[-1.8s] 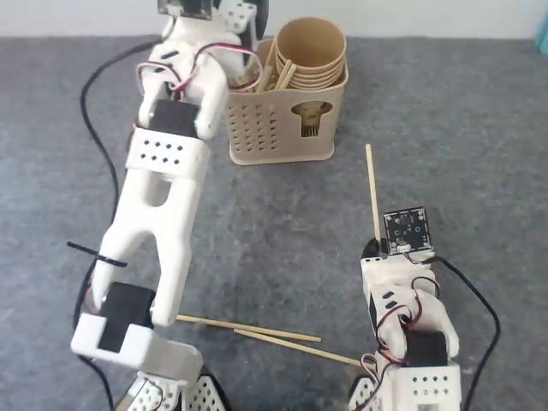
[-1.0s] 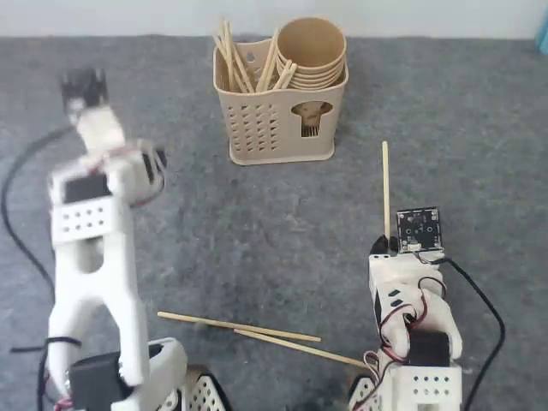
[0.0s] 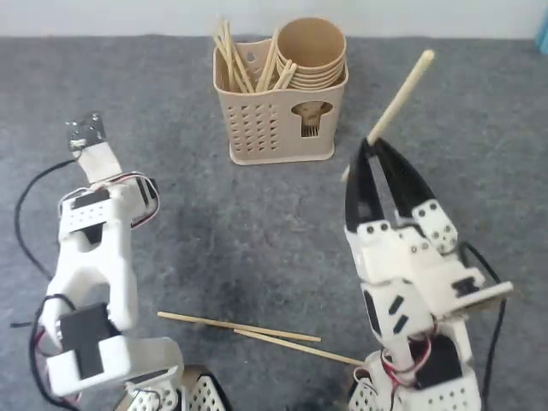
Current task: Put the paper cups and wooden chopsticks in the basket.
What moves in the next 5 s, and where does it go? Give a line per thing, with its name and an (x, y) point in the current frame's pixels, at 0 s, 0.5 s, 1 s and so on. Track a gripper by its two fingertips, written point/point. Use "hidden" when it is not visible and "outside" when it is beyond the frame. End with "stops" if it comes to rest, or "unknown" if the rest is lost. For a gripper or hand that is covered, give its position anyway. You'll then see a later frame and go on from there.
wooden chopstick: (387, 116) hidden hidden hidden (254, 75) stops
wooden chopstick: (239, 326) (239, 326) (239, 326) (239, 326) (239, 326) (239, 326) (239, 326) (239, 326) (239, 326) (235, 323) (282, 286)
right gripper: (366, 140)/(377, 139) (320, 94)/(337, 92) (275, 49)/(297, 46) (230, 4)/(257, 0) (259, 65)/(289, 56) (303, 174)/(330, 166) (295, 268)/(314, 255) (279, 329)/(292, 310) (278, 335)/(289, 316) (271, 329)/(274, 322) (305, 297)/(309, 291)

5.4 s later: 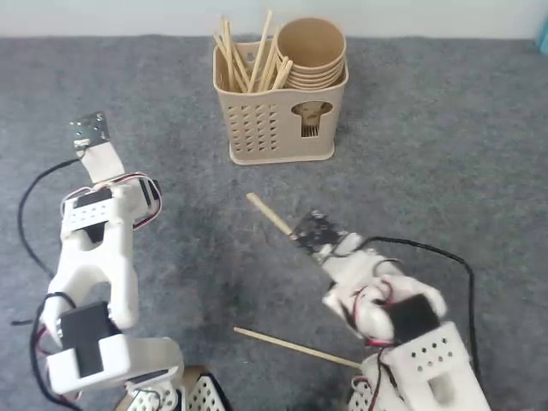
wooden chopstick: (319, 256) (366, 259) hidden hidden (366, 272) (372, 250) (382, 242) (392, 238) (403, 234) (426, 233) (452, 234)
left gripper: (126, 213)/(154, 198) (126, 213)/(154, 198) (126, 213)/(154, 198) (126, 213)/(154, 198) (126, 213)/(154, 198) (130, 213)/(160, 200) (169, 242)/(190, 241) (216, 278)/(226, 292) (263, 315)/(262, 343) (281, 327)/(278, 351) (291, 334)/(289, 348)
right gripper: (331, 272)/(337, 266) (374, 278)/(380, 274) (363, 270)/(369, 265) (355, 262)/(361, 257) (352, 262)/(358, 257) (365, 228)/(373, 226) (379, 216)/(388, 217) (393, 213)/(402, 214) (407, 210)/(416, 212) (432, 210)/(442, 214) (461, 212)/(470, 217)

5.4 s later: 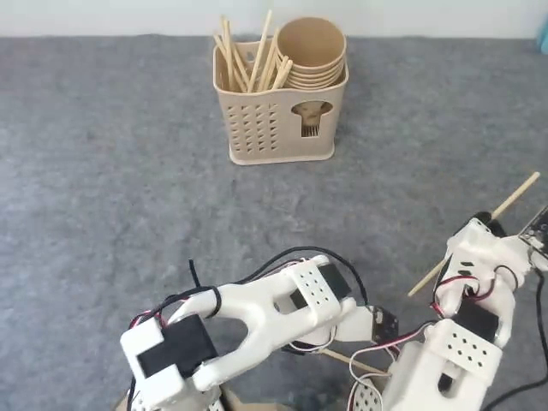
wooden chopstick: (474, 235) (475, 232) (476, 229) (464, 227) (431, 225) (428, 223) (423, 224) (423, 224) (420, 226) (356, 152) (291, 78)
wooden chopstick: (315, 348) (309, 329) (299, 295) (280, 208) (281, 155) (220, 69) (209, 38) (233, 77) stops
left gripper: (300, 340)/(298, 346) (290, 325)/(289, 331) (277, 295)/(278, 301) (258, 220)/(263, 225) (258, 175)/(264, 179) (215, 79)/(223, 79) (199, 4)/(213, 5) (226, 23)/(262, 27) (139, 80)/(180, 78) (140, 129)/(179, 125) (141, 177)/(178, 173)
right gripper: (485, 213)/(493, 220) (488, 211)/(496, 218) (489, 208)/(497, 215) (476, 205)/(485, 212) (442, 201)/(450, 207) (439, 201)/(447, 206) (433, 201)/(442, 206) (432, 201)/(441, 206) (429, 203)/(438, 207) (357, 135)/(366, 135) (284, 67)/(295, 62)

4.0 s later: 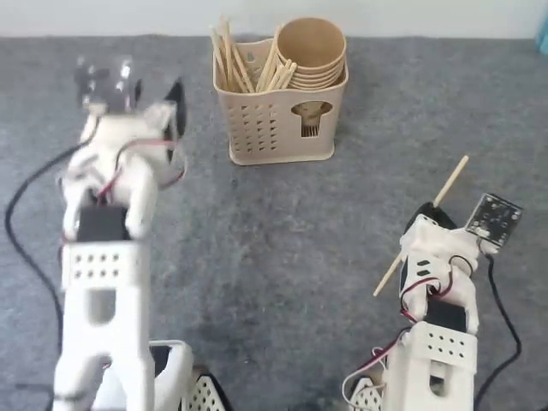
wooden chopstick: (420, 226) (356, 152) (291, 78) (260, 41) hidden hidden (267, 86) stops
left gripper: (139, 80)/(180, 78) (140, 129)/(179, 125) (141, 177)/(178, 173) (143, 196)/(179, 193) (145, 197)/(180, 194) (145, 197)/(178, 195) (148, 198)/(171, 197) (158, 202)/(168, 201) (160, 217)/(169, 215) (157, 239)/(167, 239) (166, 243)/(174, 244)
right gripper: (429, 203)/(438, 207) (357, 135)/(366, 135) (284, 67)/(295, 62) (223, 7)/(235, 4) (203, 0)/(222, 0) (244, 10)/(272, 9) (339, 51)/(366, 48) (414, 162)/(434, 161) (424, 221)/(438, 221) (415, 244)/(423, 244) (400, 244)/(407, 244)

